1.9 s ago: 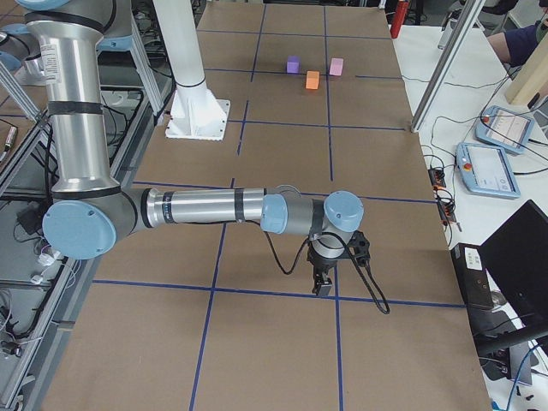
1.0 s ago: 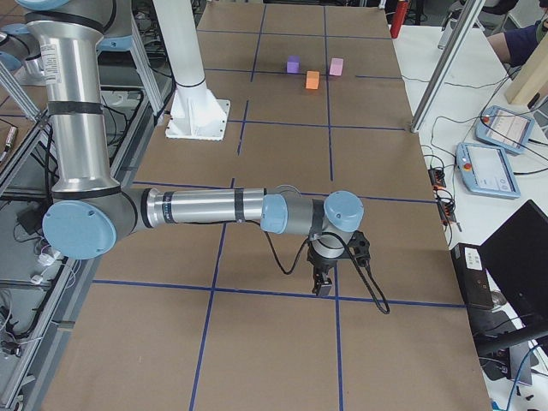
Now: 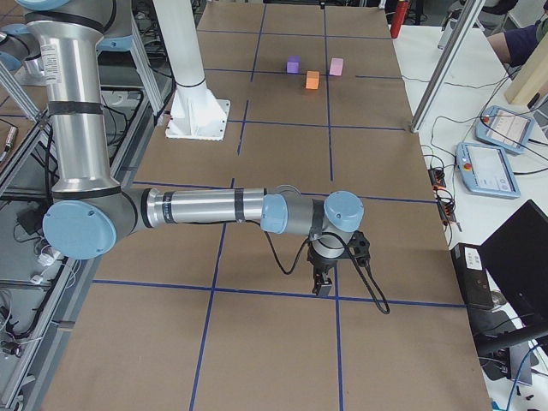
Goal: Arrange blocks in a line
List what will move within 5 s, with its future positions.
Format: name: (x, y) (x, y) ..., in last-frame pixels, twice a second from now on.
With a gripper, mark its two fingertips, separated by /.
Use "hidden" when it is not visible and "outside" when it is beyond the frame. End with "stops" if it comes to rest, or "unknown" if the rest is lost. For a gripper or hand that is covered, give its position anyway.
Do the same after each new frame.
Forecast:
orange block: (313, 80) (313, 80) (313, 80) (313, 80) (313, 80) (313, 80) (313, 80) (313, 80) (313, 80) (314, 75) (318, 58)
robot's left gripper: (318, 6)/(317, 14) (322, 29)/(321, 36) (314, 54)/(312, 61) (312, 65)/(311, 73) (310, 69)/(310, 77) (309, 73)/(308, 81) (307, 77)/(306, 85) (307, 78)/(306, 87) (307, 79)/(306, 88) (309, 80)/(308, 86) (320, 57)/(320, 63)

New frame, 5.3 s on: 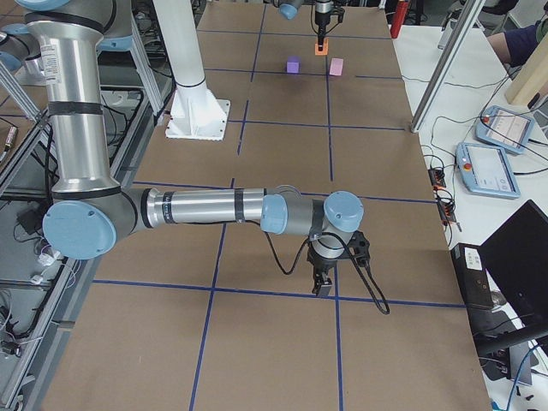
orange block: (321, 46) (320, 51) (318, 56) (317, 61) (316, 63) stops
robot's left gripper: (317, 49)/(316, 54) (312, 51)/(311, 56) (314, 58)/(312, 63) (312, 63)/(311, 68) (311, 64)/(310, 69) (311, 65)/(310, 71) (310, 66)/(309, 71) (309, 67)/(308, 73) (309, 66)/(308, 73) (310, 63)/(308, 70) (313, 52)/(312, 60)

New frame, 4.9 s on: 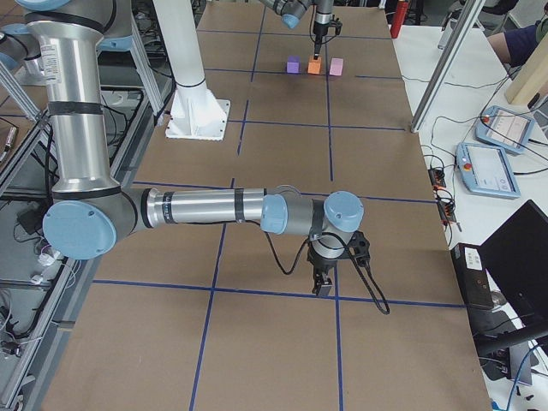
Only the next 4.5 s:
robot's left gripper: (312, 55)/(310, 63) (317, 36)/(317, 44) (324, 1)/(322, 9) outside/(314, 1) outside outside outside outside stops

